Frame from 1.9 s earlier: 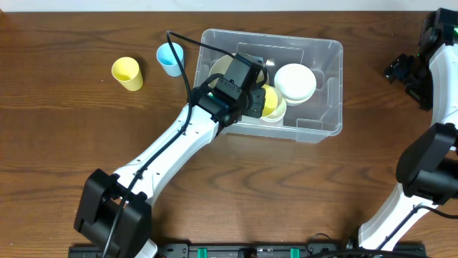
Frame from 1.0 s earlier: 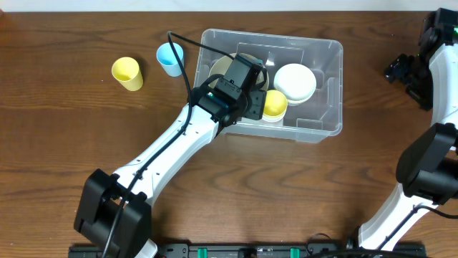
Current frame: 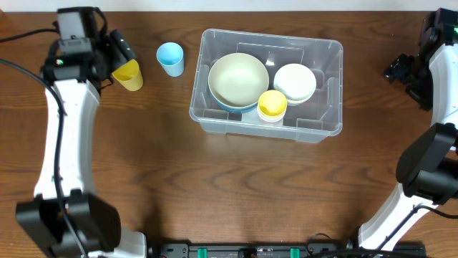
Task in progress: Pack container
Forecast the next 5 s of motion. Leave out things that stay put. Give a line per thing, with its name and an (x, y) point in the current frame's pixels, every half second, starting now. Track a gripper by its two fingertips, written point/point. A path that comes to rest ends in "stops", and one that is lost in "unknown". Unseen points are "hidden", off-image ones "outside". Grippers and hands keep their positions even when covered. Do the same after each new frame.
yellow cup: (127, 74) (127, 74) (128, 75) (131, 77) (165, 71) (248, 52) (291, 60) (307, 86) (310, 102) (307, 108) (308, 112)
left gripper: (116, 43)/(132, 59) (116, 58)/(130, 70) (118, 70)/(130, 75) (121, 77)/(128, 78) (152, 73)/(157, 74) (228, 58)/(233, 62) (272, 66)/(276, 71) (295, 91)/(299, 94) (301, 105)/(305, 108) (298, 110)/(303, 113) (299, 114)/(304, 117)

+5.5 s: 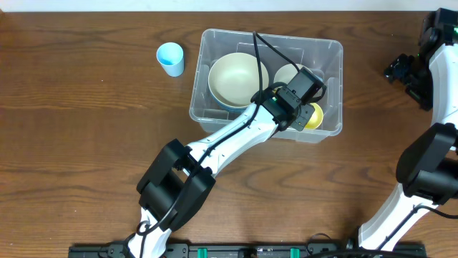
light blue cup: (170, 59) (170, 59) (170, 59) (170, 59) (170, 59) (170, 59) (171, 60) (169, 51) (166, 31) (220, 57) (278, 86)
left gripper: (301, 117)/(305, 120) (299, 114)/(307, 119) (293, 85)/(303, 93) (205, 34)/(216, 52) (145, 28)/(156, 48) (159, 51)/(170, 60) (163, 61)/(171, 64) (160, 55)/(165, 57) (155, 36)/(160, 38) (209, 61)/(214, 63) (268, 89)/(272, 91)

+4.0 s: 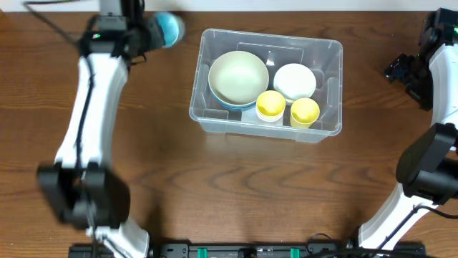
light blue cup: (166, 30) (224, 59) (282, 88) (304, 103) (303, 108) stops
left gripper: (155, 34)/(160, 37) (213, 62)/(218, 65) (271, 91)/(276, 93) (295, 102)/(301, 106) (295, 99)/(305, 106) (251, 86)/(259, 105) (179, 88)/(185, 113) (164, 133)/(180, 135) (144, 142)/(175, 137) (122, 139)/(162, 134) (106, 142)/(149, 137)

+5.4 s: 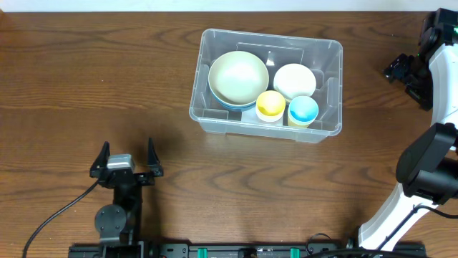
right gripper: (389, 78)/(424, 108) (389, 78)/(424, 108) (389, 78)/(424, 108) (389, 78)/(424, 108) (374, 71)/(412, 100) (317, 70)/(360, 91) (346, 88)/(390, 96) (342, 119)/(387, 119) (331, 137)/(376, 133) (322, 145)/(365, 136) (316, 149)/(358, 138)

